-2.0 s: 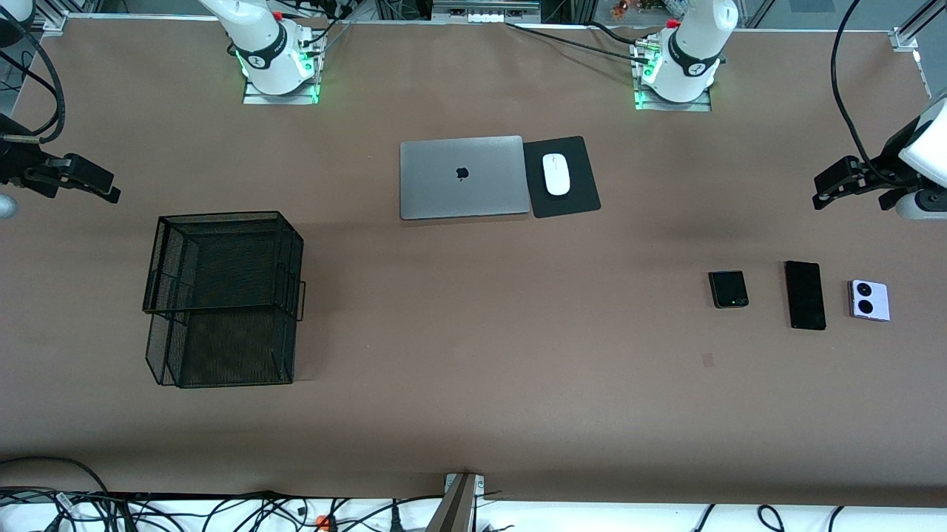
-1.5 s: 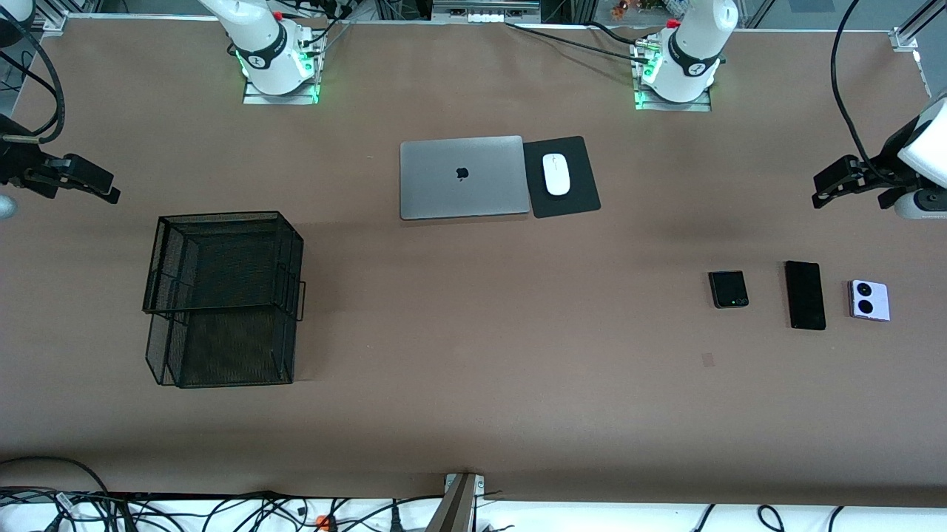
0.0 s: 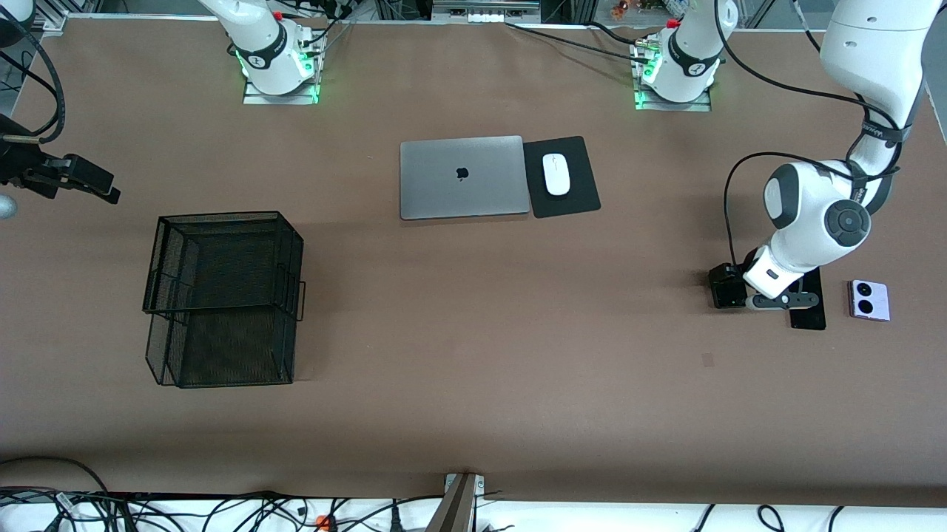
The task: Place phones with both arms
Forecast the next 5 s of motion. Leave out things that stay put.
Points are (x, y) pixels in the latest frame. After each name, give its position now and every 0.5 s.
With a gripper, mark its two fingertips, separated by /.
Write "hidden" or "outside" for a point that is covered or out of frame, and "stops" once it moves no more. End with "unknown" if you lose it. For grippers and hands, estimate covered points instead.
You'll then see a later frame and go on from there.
small black folded phone: (728, 290) (728, 290) (728, 290) (736, 294) (673, 294) (590, 287) (505, 279) (496, 278) stops
robot's left gripper: (715, 283)/(753, 281) (708, 289)/(745, 288) (714, 291)/(744, 289) (717, 292)/(749, 291) (664, 295)/(699, 300) (524, 267)/(558, 269) (480, 274)/(510, 274) (482, 281)/(520, 279) (580, 292)/(623, 280) (720, 300)/(768, 293) (812, 299)/(859, 300)
robot's right gripper: (57, 194)/(115, 199) (57, 194)/(115, 199) (57, 194)/(114, 199) (57, 194)/(114, 199) (57, 194)/(114, 199) (56, 195)/(113, 200) (58, 195)/(115, 200) (61, 197)/(118, 201) (126, 235)/(179, 237) (263, 265)/(311, 271) (400, 255)/(446, 258)

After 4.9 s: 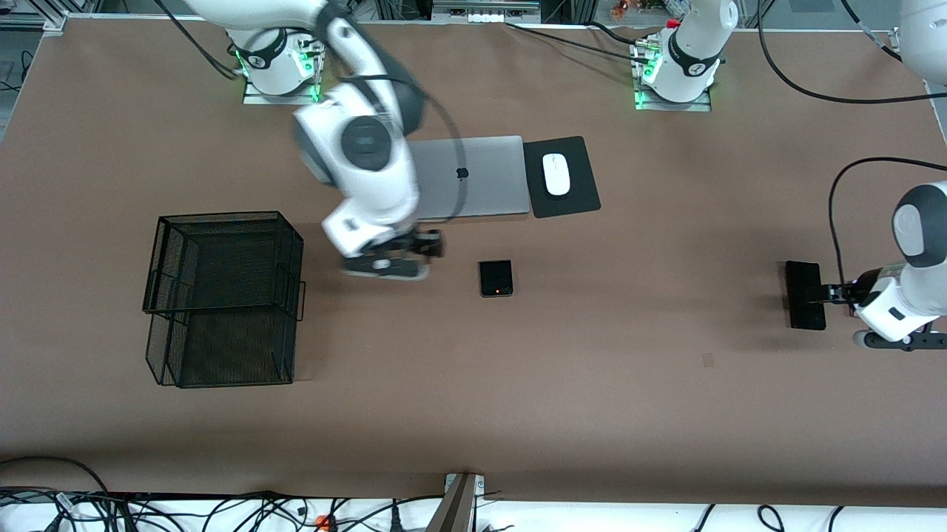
small black folded phone: (496, 278) (496, 278) (496, 278) (496, 278) (496, 279) (496, 280) (463, 279) (396, 275) (329, 271) (194, 270) (166, 265)
long black smartphone: (805, 296) (805, 296) (805, 296) (805, 296) (805, 296) (805, 296) (804, 295) (803, 295) (802, 294) (755, 306) (636, 295)
robot's left gripper: (810, 297)/(858, 298) (794, 305)/(837, 309) (790, 303)/(830, 306) (791, 303)/(831, 306) (791, 302)/(830, 305) (791, 302)/(830, 305) (788, 301)/(824, 303) (790, 301)/(821, 304) (786, 299)/(817, 302) (745, 310)/(779, 318) (600, 291)/(632, 295)
robot's right gripper: (381, 256)/(427, 261) (458, 264)/(500, 263) (474, 270)/(512, 266) (473, 272)/(511, 269) (473, 273)/(511, 270) (478, 274)/(509, 271) (472, 273)/(505, 272) (427, 257)/(466, 260) (306, 262)/(348, 266) (171, 254)/(212, 256) (154, 249)/(190, 250)

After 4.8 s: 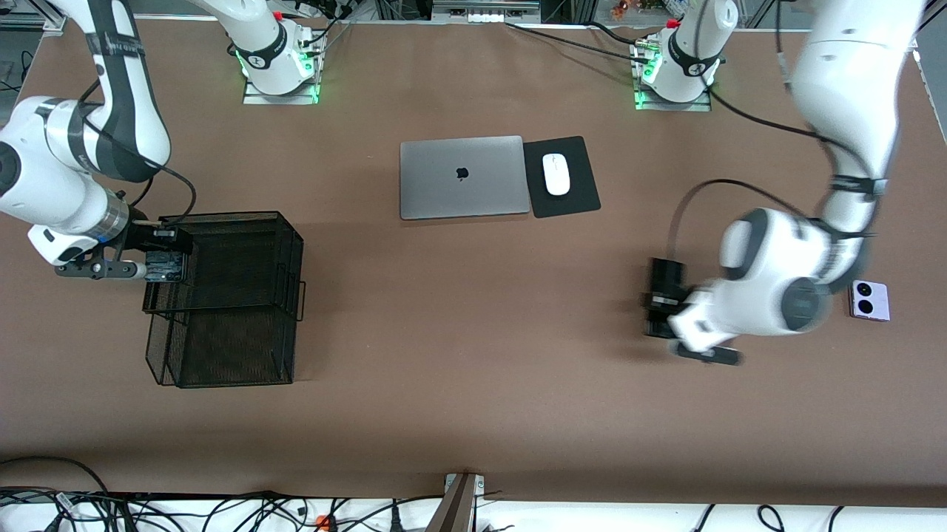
long black smartphone: (664, 299) (573, 287) (487, 276) stops
robot's left gripper: (647, 303)/(680, 309) (515, 280)/(547, 280) (471, 283)/(500, 279) (487, 287)/(524, 280) (628, 309)/(669, 292) (775, 304)/(823, 302) (868, 303)/(915, 311) (851, 302)/(894, 311) stops
robot's right gripper: (150, 249)/(187, 250) (162, 252)/(198, 253) (149, 257)/(194, 259) (121, 251)/(171, 253) (241, 245)/(292, 247) (387, 250)/(432, 245) (454, 254)/(493, 243) (465, 264)/(500, 251) (463, 269)/(498, 258) stops

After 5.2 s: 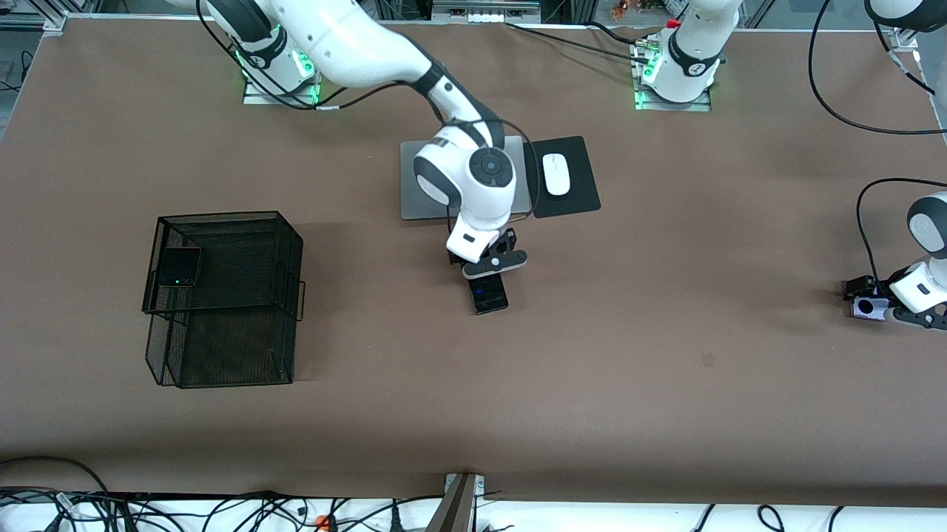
long black smartphone: (485, 278) (419, 277) (353, 275) (259, 262) (233, 257) (237, 258) stops
lavender folded phone: (870, 300) (869, 300) (867, 300) (870, 299) (785, 299) (664, 299) (544, 299) (489, 290) (476, 285) stops
robot's left gripper: (849, 297)/(890, 305) (847, 296)/(888, 305) (849, 297)/(884, 305) (851, 293)/(887, 303) (793, 309)/(828, 323) (653, 311)/(688, 317) (521, 304)/(554, 302) (467, 288)/(498, 285) (452, 280)/(488, 279) (497, 287)/(536, 282) (635, 285)/(685, 283)
robot's right gripper: (462, 266)/(493, 259) (442, 250)/(479, 246) (344, 250)/(385, 249) (224, 241)/(265, 241) (225, 228)/(261, 228) (228, 238)/(263, 239) (222, 241)/(265, 242) (195, 231)/(244, 233) (224, 225)/(273, 229) (241, 239)/(290, 244) (298, 264)/(344, 264)

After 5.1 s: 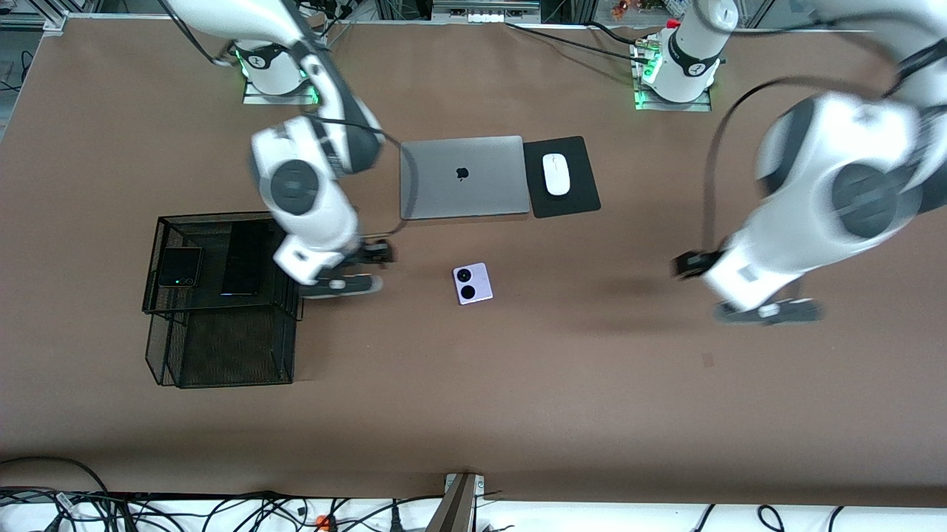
lavender folded phone: (472, 284) (472, 284) (472, 284) (472, 284) (472, 284) (472, 284) (478, 273) (413, 270) (283, 304) (244, 327) (232, 345)
robot's left gripper: (682, 273)/(737, 273) (781, 210)/(845, 207) (788, 222)/(847, 222) (796, 186)/(857, 185) stops
robot's right gripper: (333, 270)/(377, 266) (428, 291)/(468, 279) (456, 293)/(492, 278) (453, 298)/(489, 284) (453, 297)/(489, 284) (454, 297)/(485, 287) (453, 284)/(487, 276) (398, 262)/(440, 257) (256, 309)/(299, 311) (191, 346)/(232, 347) (212, 351)/(249, 352)

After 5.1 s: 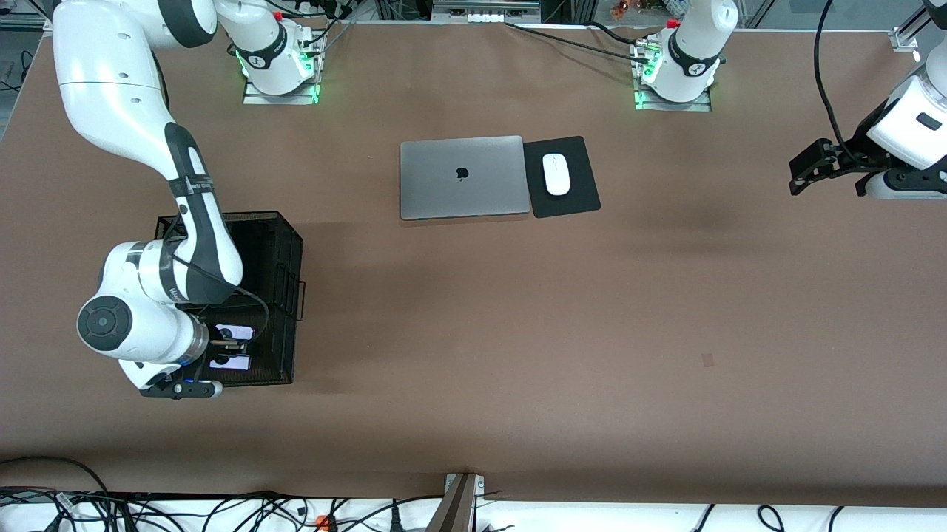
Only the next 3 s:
robot's right gripper: (213, 351)/(250, 352) (201, 354)/(244, 356) (148, 303)/(199, 305) (98, 219)/(152, 225) (48, 177)/(104, 184) (48, 170)/(106, 176) (50, 170)/(108, 176)

